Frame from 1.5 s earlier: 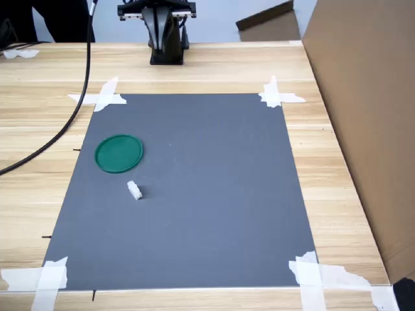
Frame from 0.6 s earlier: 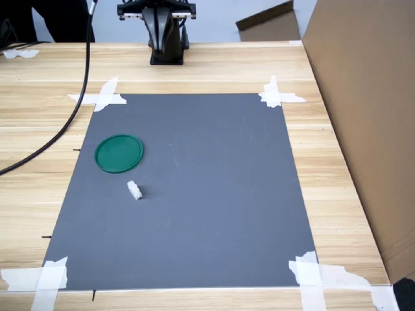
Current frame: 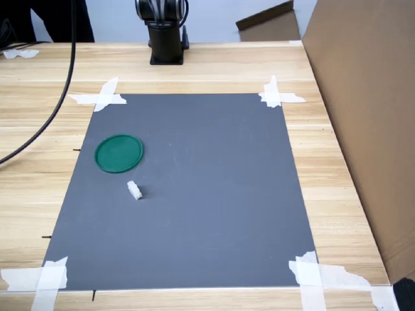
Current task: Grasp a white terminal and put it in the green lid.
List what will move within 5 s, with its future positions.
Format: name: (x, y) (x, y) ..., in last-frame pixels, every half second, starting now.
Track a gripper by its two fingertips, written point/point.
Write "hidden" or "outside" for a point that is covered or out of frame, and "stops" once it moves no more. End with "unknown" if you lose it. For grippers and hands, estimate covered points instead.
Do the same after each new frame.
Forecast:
gripper: (161, 24)/(161, 24) (170, 12)/(170, 12) (154, 29)/(154, 29) (171, 71)/(171, 71) (126, 126)/(126, 126) (54, 145)/(54, 145) (74, 137)/(74, 138) (83, 127)/(83, 127) (111, 126)/(104, 129) (136, 119)/(99, 141) (151, 155)/(113, 178)

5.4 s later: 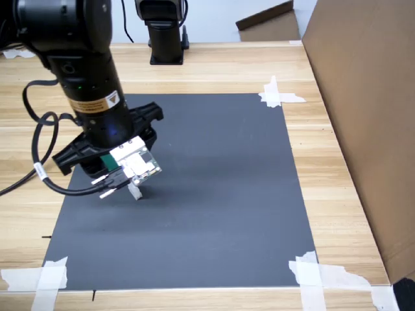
gripper: (145, 161)/(109, 184) (147, 172)/(115, 196) (153, 177)/(122, 199) (147, 183)/(119, 203) (143, 187)/(125, 200) (137, 185)/(132, 189) (138, 184)/(133, 188) (144, 186)/(126, 197) (154, 179)/(119, 202) (153, 184)/(125, 203) (145, 191)/(139, 195)

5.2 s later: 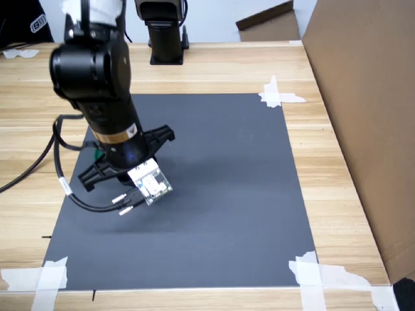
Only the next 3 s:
gripper: (144, 183)/(138, 187) (132, 147)/(126, 151) (119, 143)/(114, 147) (128, 139)/(102, 154) (91, 101)/(89, 101) (110, 40)/(110, 40) (145, 52)/(145, 52)

